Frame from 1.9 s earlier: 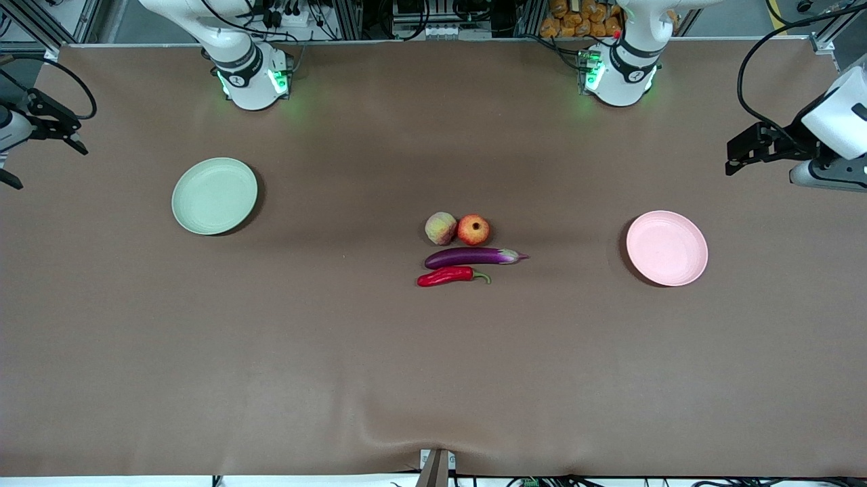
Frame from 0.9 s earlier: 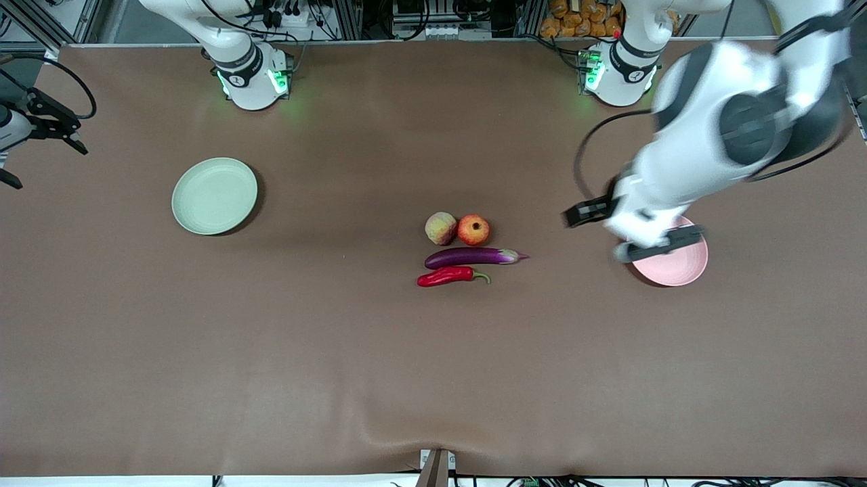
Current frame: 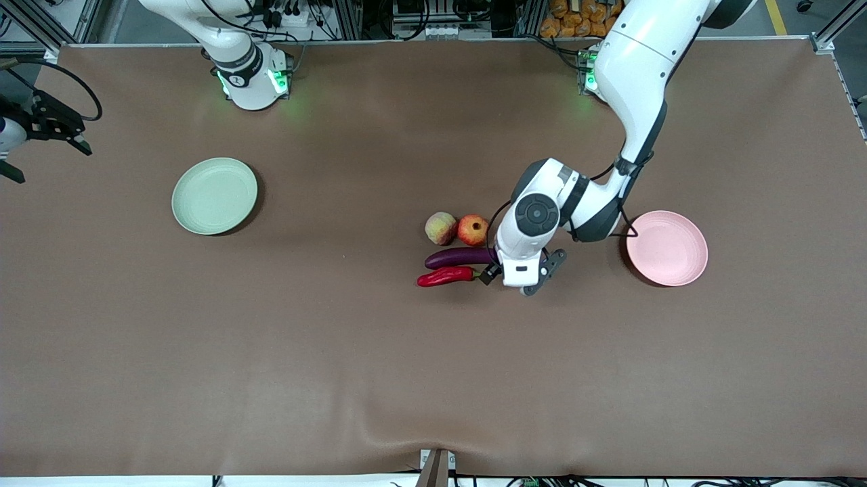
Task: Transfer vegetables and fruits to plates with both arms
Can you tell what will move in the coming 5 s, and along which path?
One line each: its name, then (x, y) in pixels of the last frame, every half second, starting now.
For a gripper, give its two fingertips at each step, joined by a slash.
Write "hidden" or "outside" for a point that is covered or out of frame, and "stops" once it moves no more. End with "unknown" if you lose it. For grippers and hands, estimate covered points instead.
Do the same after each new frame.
purple eggplant: (474, 257) (473, 255) (472, 253) (473, 252) (482, 256) (513, 264) (624, 292) (713, 305) (682, 270) (666, 249) (664, 234)
red pomegranate: (473, 230) (473, 228) (474, 225) (475, 222) (477, 219) (480, 216) stops
robot's left gripper: (489, 275)/(513, 250) (494, 265)/(514, 239) (496, 265)/(513, 240) (501, 264)/(508, 251) (505, 269)/(512, 257) (549, 274)/(553, 258) (690, 289)/(684, 270) (785, 315)/(778, 296) (726, 278)/(730, 263) (707, 263)/(711, 249) (702, 249)/(707, 237)
robot's right gripper: (27, 177)/(88, 152) (39, 169)/(99, 157) (46, 166)/(105, 160) (44, 166)/(102, 161) (54, 177)/(111, 172) (132, 197)/(184, 186) (252, 211)/(298, 195) (359, 229)/(399, 235) (416, 229)/(445, 250) (409, 226)/(436, 248) (421, 218)/(448, 238)

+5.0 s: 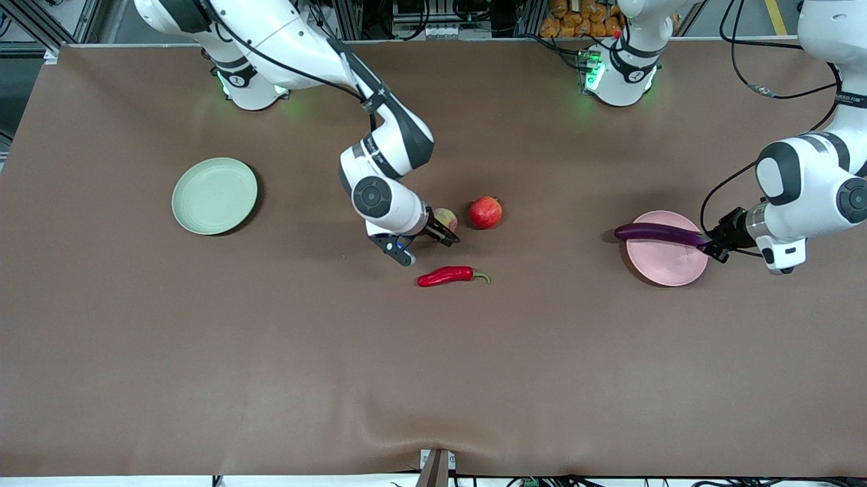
yellow-green peach: (442, 223) (437, 225) (366, 225) (225, 204) (201, 199) (195, 197) (198, 199) (198, 199) (198, 199) hidden hidden
robot's left gripper: (702, 249)/(707, 237) (706, 247)/(711, 236) (702, 252)/(714, 231) (704, 259)/(721, 231) (694, 272)/(722, 245) (566, 274)/(596, 244) (480, 287)/(499, 254) (451, 304)/(456, 268) (451, 308)/(449, 274) (449, 302)/(448, 269) (447, 292)/(447, 259)
robot's right gripper: (421, 218)/(448, 238) (430, 219)/(449, 232) (344, 224)/(370, 231) (205, 207)/(233, 203) (185, 204)/(209, 197) (179, 199)/(201, 192) (175, 201)/(206, 192) (176, 217)/(208, 210) (215, 213)/(245, 213) (262, 200)/(293, 208) (275, 196)/(305, 206)

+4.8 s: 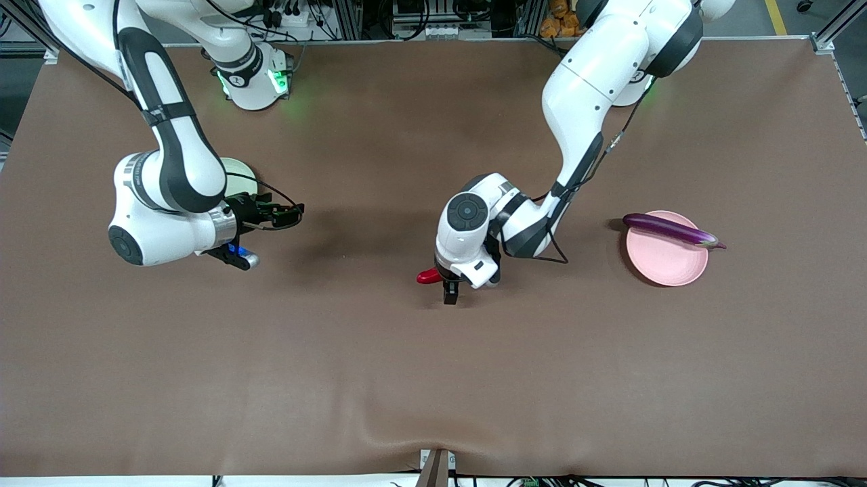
red pomegranate: hidden hidden hidden hidden (485, 212) (485, 212) (485, 212) (486, 212) (487, 208) (420, 208) (340, 210)
red chili pepper: (451, 275) (450, 269) (471, 283) (492, 296) (527, 311) (592, 329) (657, 346) (661, 325) (687, 271) (687, 260) (681, 259)
robot's left gripper: (448, 296)/(448, 263) (450, 285)/(451, 252) (452, 281)/(452, 255) (457, 291)/(456, 278) (556, 324)/(553, 307) (638, 343)/(642, 327) (666, 356)/(674, 343) (659, 335)/(663, 321) (700, 282)/(702, 268) (682, 267)/(687, 254) (676, 273)/(681, 261)
robot's right gripper: (273, 196)/(303, 207) (276, 195)/(306, 206) (280, 194)/(310, 205) (286, 192)/(316, 204) (355, 183)/(383, 204) (421, 185)/(442, 210) (466, 189)/(484, 214) (473, 194)/(490, 219) (480, 198)/(494, 219) (462, 198)/(481, 218) (358, 194)/(387, 209)

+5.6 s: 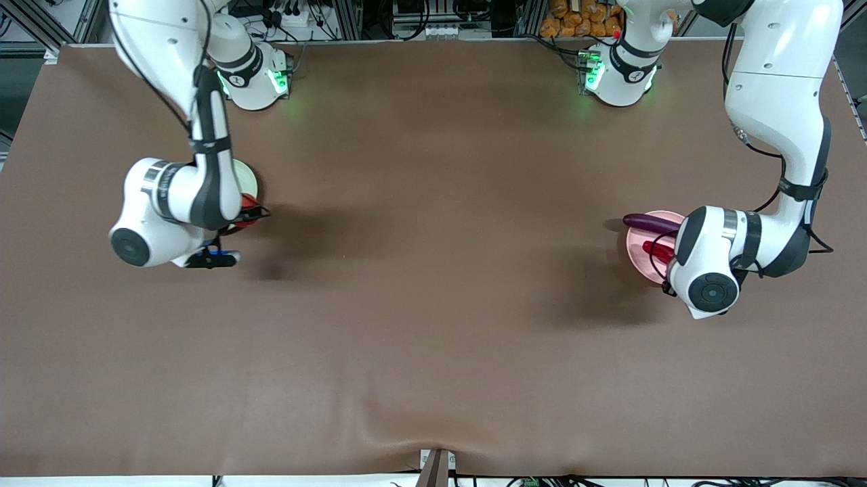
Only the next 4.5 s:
robot's left gripper: (671, 271)/(682, 247) (676, 298)/(702, 266) (698, 267)/(745, 244) (716, 195)/(774, 185) (731, 160)/(792, 158) (723, 153)/(781, 153) (721, 154)/(779, 154) (731, 161)/(788, 160) (741, 166)/(798, 164) (752, 173)/(811, 173)
robot's right gripper: (228, 210)/(257, 208) (207, 211)/(234, 207) (216, 203)/(244, 198) (219, 210)/(248, 202) (199, 267)/(235, 248) (125, 288)/(168, 268) (83, 209)/(136, 201) (92, 184)/(145, 178) (84, 178)/(139, 174) (67, 177)/(126, 173)

